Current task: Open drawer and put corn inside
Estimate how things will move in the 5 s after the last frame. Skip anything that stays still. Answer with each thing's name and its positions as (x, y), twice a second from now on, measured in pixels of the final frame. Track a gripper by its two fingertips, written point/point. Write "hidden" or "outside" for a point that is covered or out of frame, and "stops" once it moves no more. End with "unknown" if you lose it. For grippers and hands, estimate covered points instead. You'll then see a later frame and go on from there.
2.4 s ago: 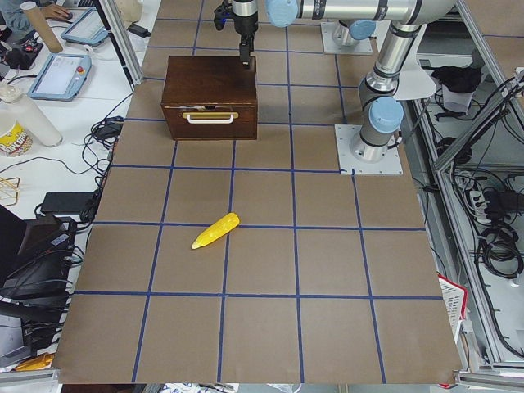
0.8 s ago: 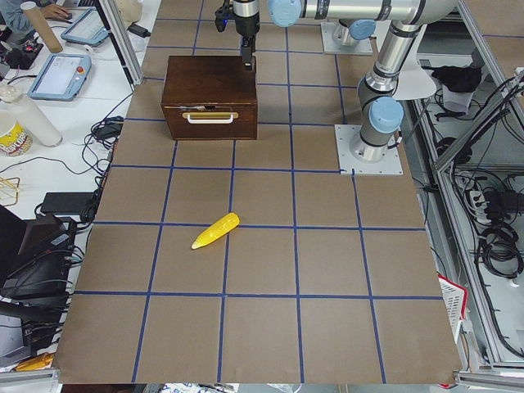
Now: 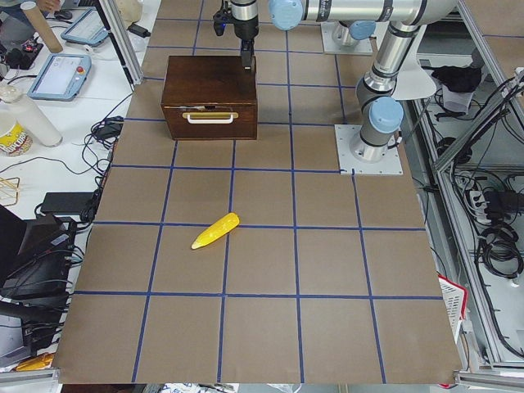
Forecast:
robot's left gripper: (249, 74)/(251, 57) (240, 91)/(240, 73) (229, 119)/(229, 98) (211, 135)/(212, 113) (206, 141)/(207, 118) (205, 141)/(206, 118) (205, 140)/(206, 117) (206, 141)/(207, 119) stops

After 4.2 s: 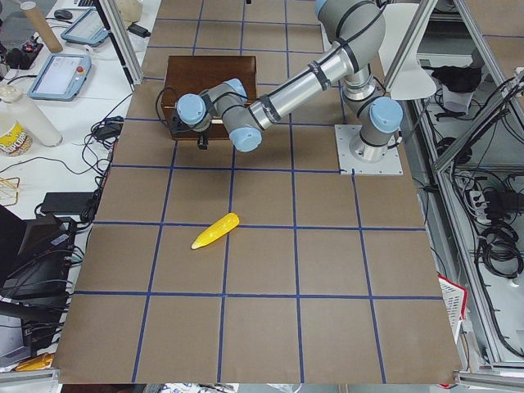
wooden drawer with white handle: (210, 112) (210, 113) (210, 113) (210, 115) (210, 116) (210, 119) (210, 121) (210, 123) (210, 127) (210, 131) (209, 135)
robot's left gripper: (206, 142)/(207, 120) (206, 144)/(208, 122) (205, 144)/(207, 122) (205, 147)/(208, 125) (205, 148)/(208, 126) (201, 151)/(206, 129) (198, 154)/(205, 132) (197, 157)/(205, 136) (196, 163)/(205, 142) (197, 170)/(207, 149) (196, 173)/(206, 152)

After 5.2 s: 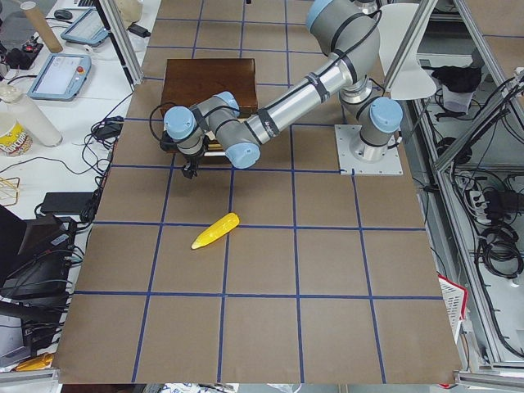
yellow corn cob: (216, 230) (216, 230) (216, 230) (216, 230) (216, 230) (216, 230) (216, 230) (216, 230) (215, 228) (213, 225) (208, 212)
robot's left gripper: (195, 175)/(206, 154) (195, 176)/(207, 156) (197, 174)/(208, 152) (200, 185)/(205, 161) (208, 195)/(201, 172) (214, 204)/(203, 182) (219, 222)/(208, 202) (222, 231)/(211, 212) (224, 234)/(213, 216) (221, 229)/(217, 223) (211, 217)/(209, 213)

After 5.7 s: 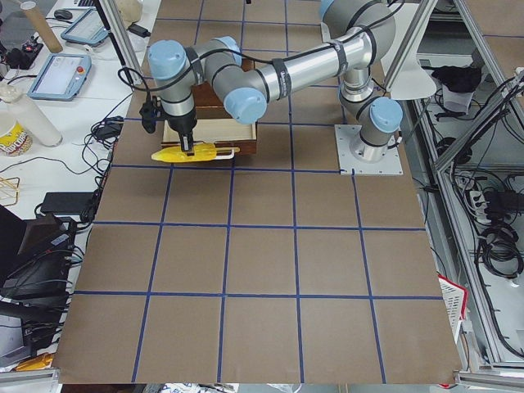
yellow corn cob: (186, 153) (189, 129) (193, 116) (199, 123) (201, 128) (202, 131) stops
robot's left gripper: (191, 157)/(191, 152) (190, 118)/(191, 114) (198, 118)/(199, 114) (204, 127)/(204, 123) (204, 131)/(204, 127) (203, 133)/(204, 125) (199, 132)/(202, 112) (196, 113)/(201, 93) (205, 85)/(209, 67) (221, 77)/(223, 60) (233, 74)/(234, 57)

